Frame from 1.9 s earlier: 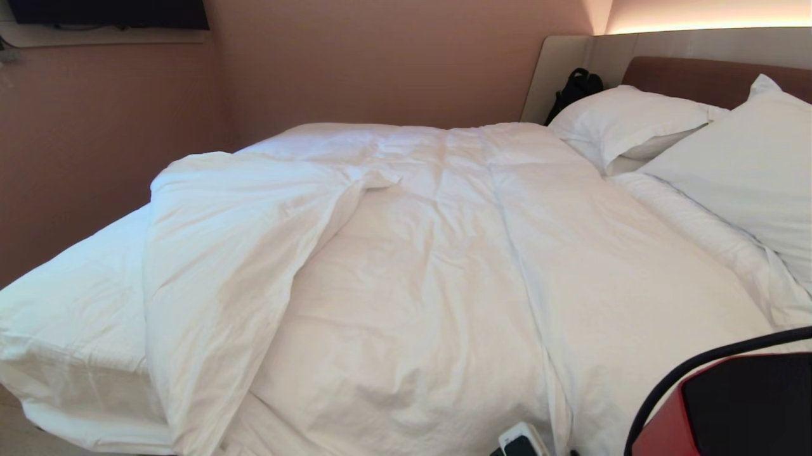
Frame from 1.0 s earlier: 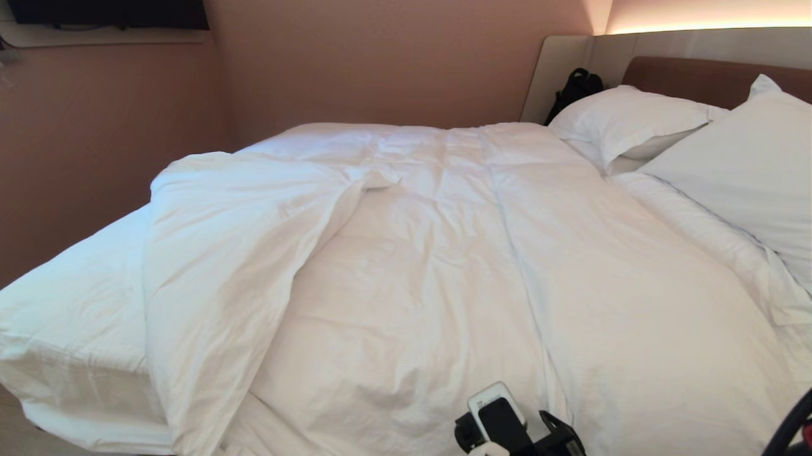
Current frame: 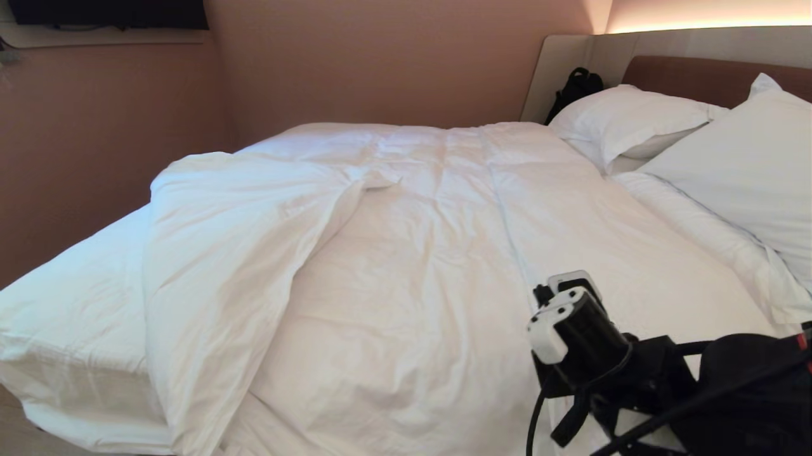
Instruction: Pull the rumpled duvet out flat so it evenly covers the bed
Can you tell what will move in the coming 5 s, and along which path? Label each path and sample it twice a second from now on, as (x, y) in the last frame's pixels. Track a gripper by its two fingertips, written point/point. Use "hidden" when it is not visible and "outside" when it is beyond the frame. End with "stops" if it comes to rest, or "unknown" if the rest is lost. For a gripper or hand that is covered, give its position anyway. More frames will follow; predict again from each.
robot's right gripper: (563, 342)/(563, 342) (591, 329)/(591, 329) (569, 343)/(570, 343) (570, 346)/(571, 346) (587, 359)/(587, 359) (635, 385)/(635, 385) (662, 409)/(662, 409) (673, 398)/(674, 398) (684, 366)/(685, 366) (721, 383)/(721, 383) (726, 400)/(727, 400)

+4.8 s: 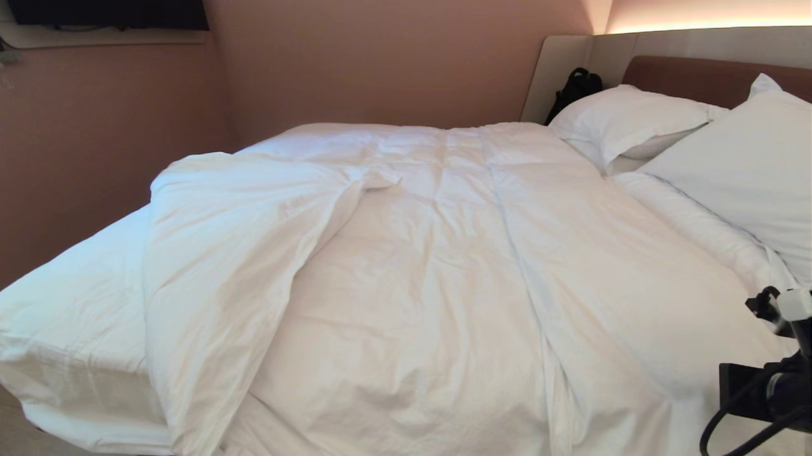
robot's right gripper: (728, 390)/(728, 390) (719, 416)/(719, 416) (712, 452)/(712, 452) outside (733, 440)/(733, 440) (760, 393)/(760, 393) (785, 384)/(785, 384) outside outside outside outside

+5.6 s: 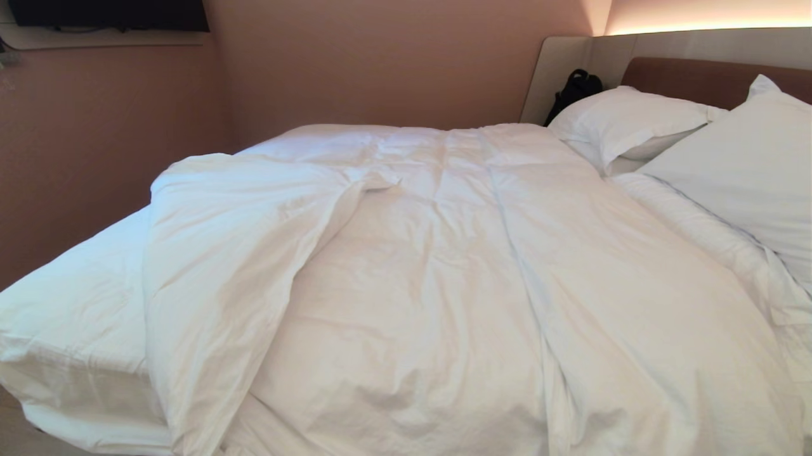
white duvet: (452, 295) (452, 295) (452, 295) (452, 295) (452, 295) (452, 295) (454, 295) (468, 296) (502, 292) (533, 287) (560, 283)

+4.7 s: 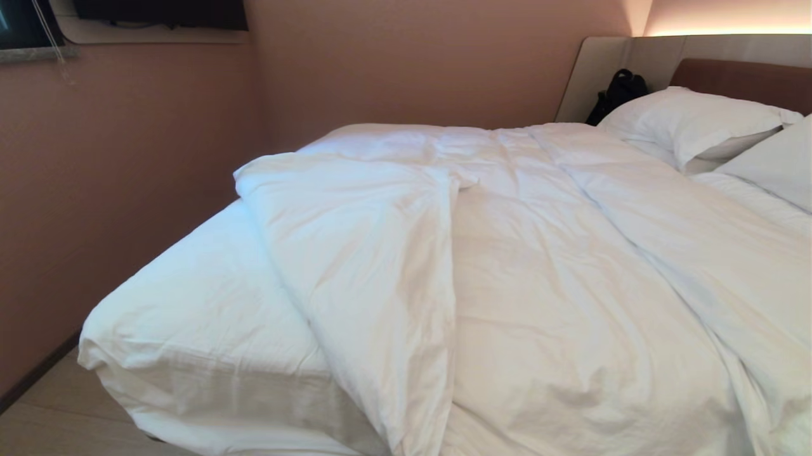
white duvet: (547, 285) (568, 280) (587, 275) (605, 268) (619, 260) (630, 251) (634, 248) (634, 247) (634, 249) (633, 254) (632, 256)

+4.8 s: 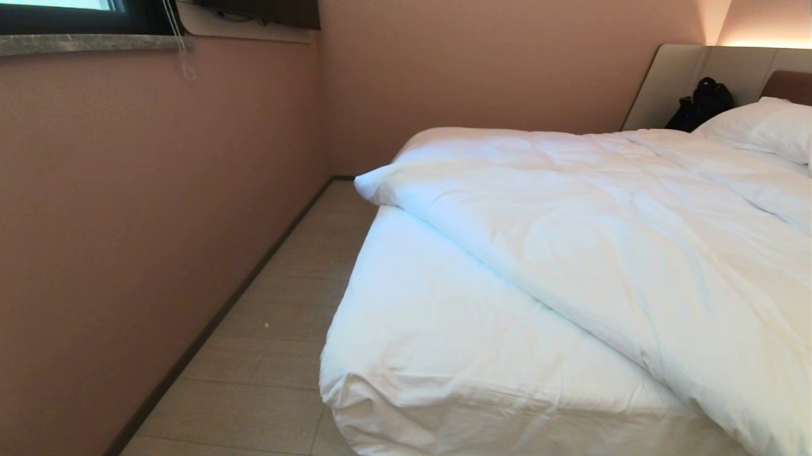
robot's right gripper: outside outside outside outside outside outside outside outside outside (797, 160)/(797, 160) (675, 149)/(675, 149)

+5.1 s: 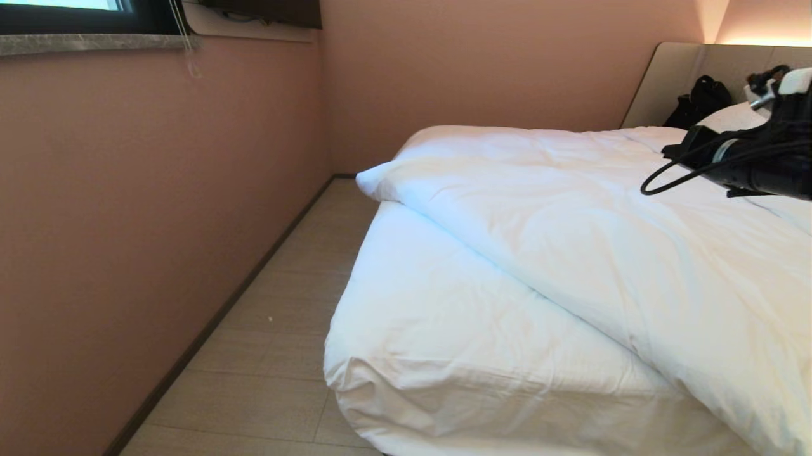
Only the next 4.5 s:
robot's right gripper: (662, 154)/(662, 154) (661, 187)/(661, 187) (674, 198)/(674, 198) (682, 198)/(682, 198) (690, 212)/(690, 212) (689, 213)/(702, 217) (653, 217)/(690, 229) (617, 212)/(660, 229) (616, 224)/(665, 243) (610, 241)/(660, 258)

